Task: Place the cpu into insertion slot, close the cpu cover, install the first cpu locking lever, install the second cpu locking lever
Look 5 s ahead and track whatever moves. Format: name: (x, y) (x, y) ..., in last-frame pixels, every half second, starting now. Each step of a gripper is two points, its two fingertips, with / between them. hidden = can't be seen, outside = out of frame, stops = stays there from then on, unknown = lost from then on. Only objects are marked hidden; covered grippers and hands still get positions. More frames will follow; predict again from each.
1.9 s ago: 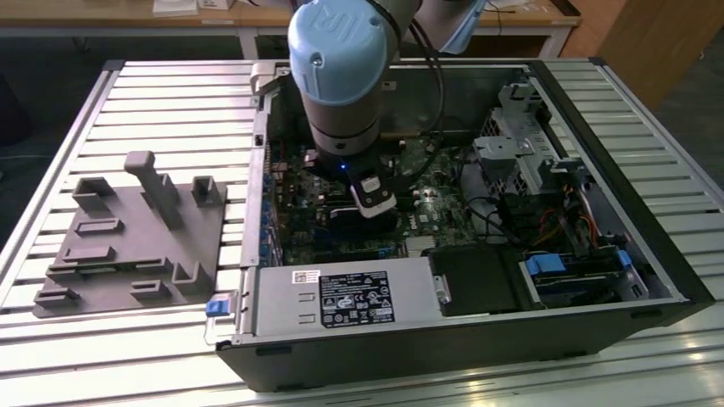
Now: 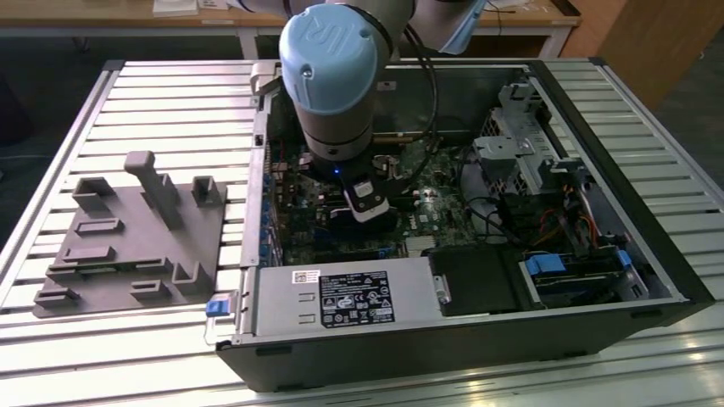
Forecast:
gripper: (349, 194)/(348, 194) (349, 194)/(348, 194) (349, 194)/(348, 194) (349, 192)/(349, 192) (349, 188)/(349, 188) (350, 185)/(349, 185) (350, 184)/(350, 184) (350, 182)/(350, 182) (351, 187)/(351, 187) (355, 188)/(354, 188) (364, 187)/(363, 187)

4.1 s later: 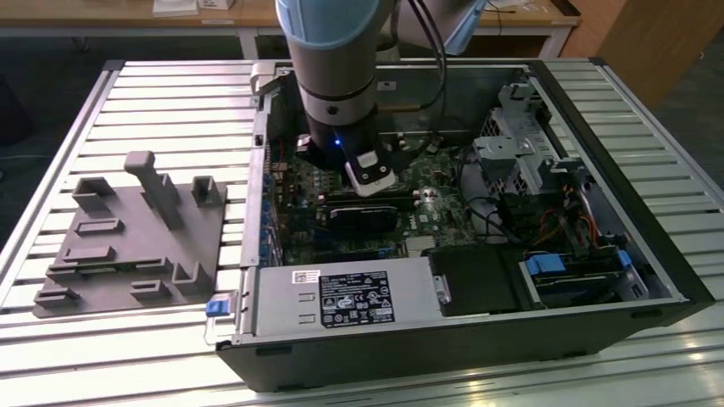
gripper: (351, 187)/(351, 187) (356, 188)/(356, 188) (365, 187)/(365, 187) (372, 186)/(371, 186) (375, 185)/(375, 185) (376, 183)/(376, 183) (376, 179)/(376, 179) (378, 177)/(377, 177) (377, 173)/(377, 173) stops

